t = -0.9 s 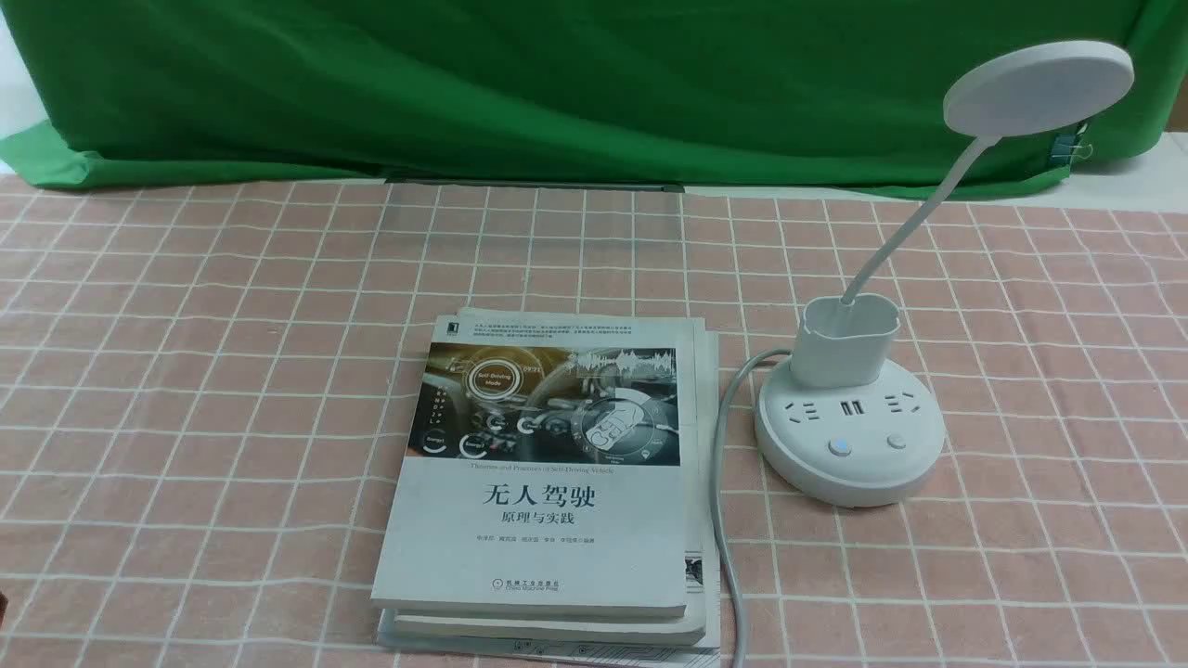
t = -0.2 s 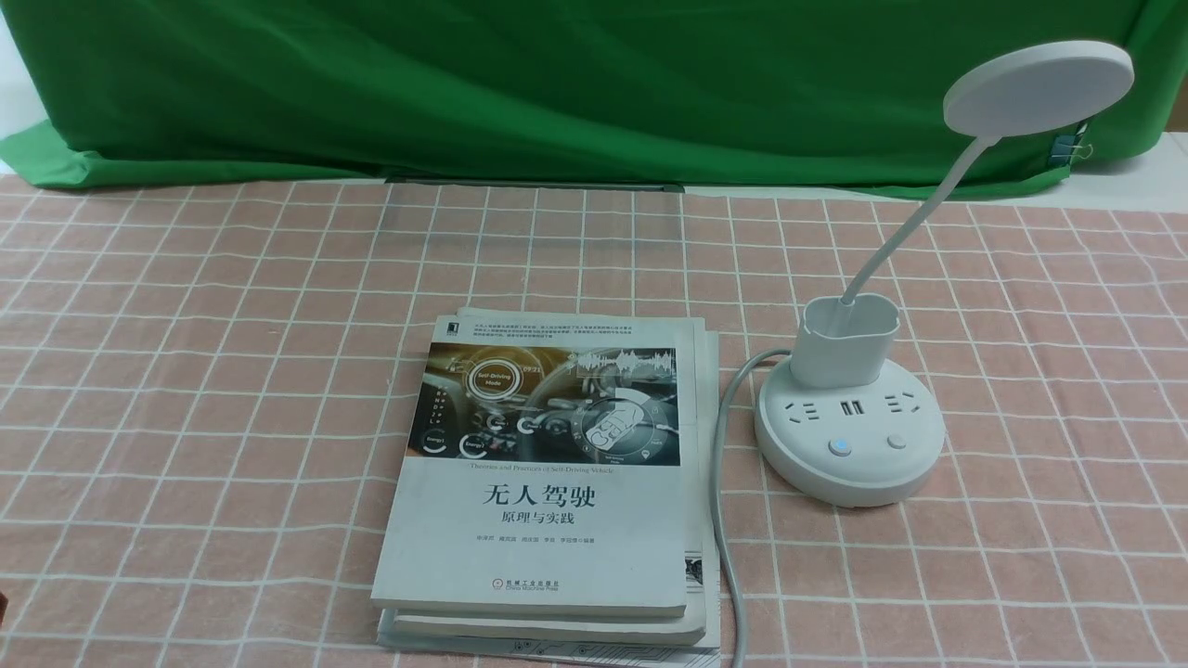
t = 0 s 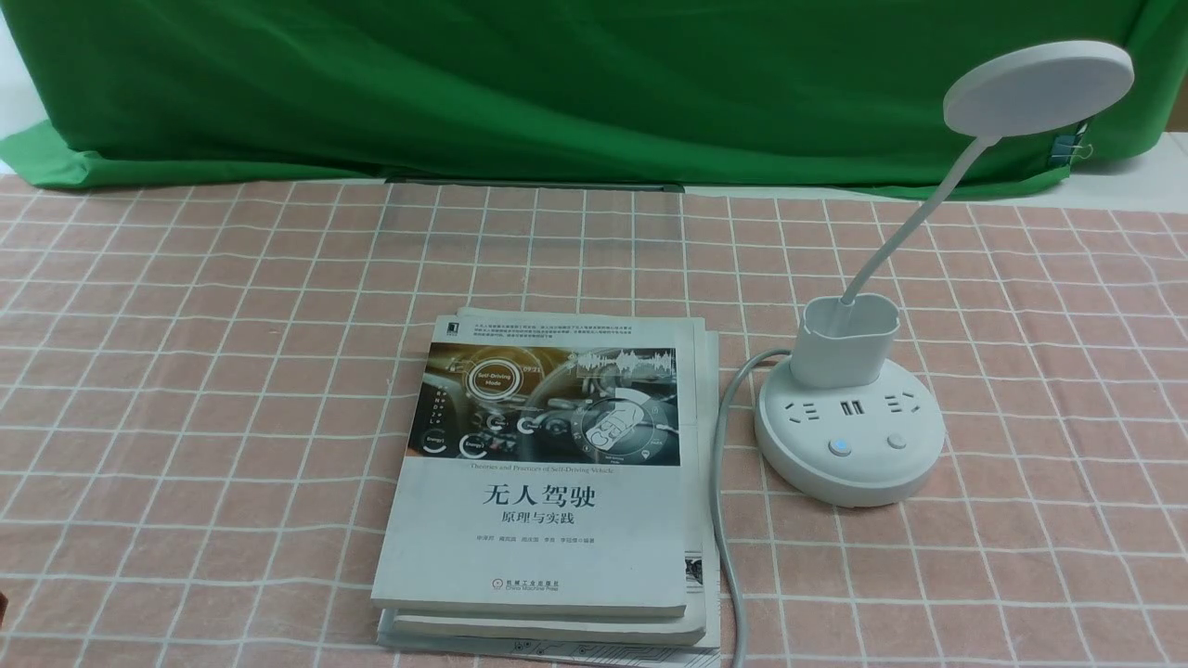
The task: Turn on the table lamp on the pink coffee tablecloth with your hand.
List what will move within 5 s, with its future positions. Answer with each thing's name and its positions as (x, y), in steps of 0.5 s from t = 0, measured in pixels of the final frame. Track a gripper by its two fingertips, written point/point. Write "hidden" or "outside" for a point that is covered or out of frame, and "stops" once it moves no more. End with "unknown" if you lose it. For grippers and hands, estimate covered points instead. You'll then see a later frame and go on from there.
robot's right gripper: outside outside outside outside outside outside (1073, 472)/(1078, 472) (904, 417)/(908, 416) (900, 433)/(904, 432) (898, 418)/(901, 417) (891, 431)/(895, 429)

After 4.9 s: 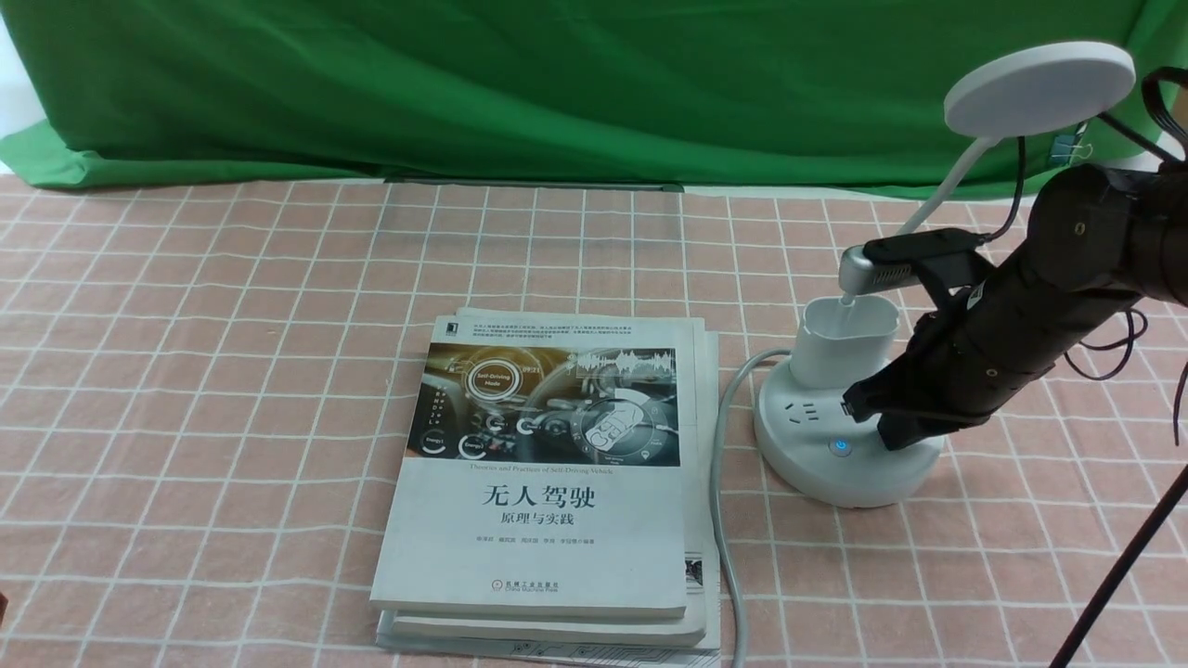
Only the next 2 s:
robot's right gripper: (890, 435)/(894, 434) (926, 385)/(930, 383) (1035, 478)/(1040, 477) (1127, 492)/(1137, 490) outside

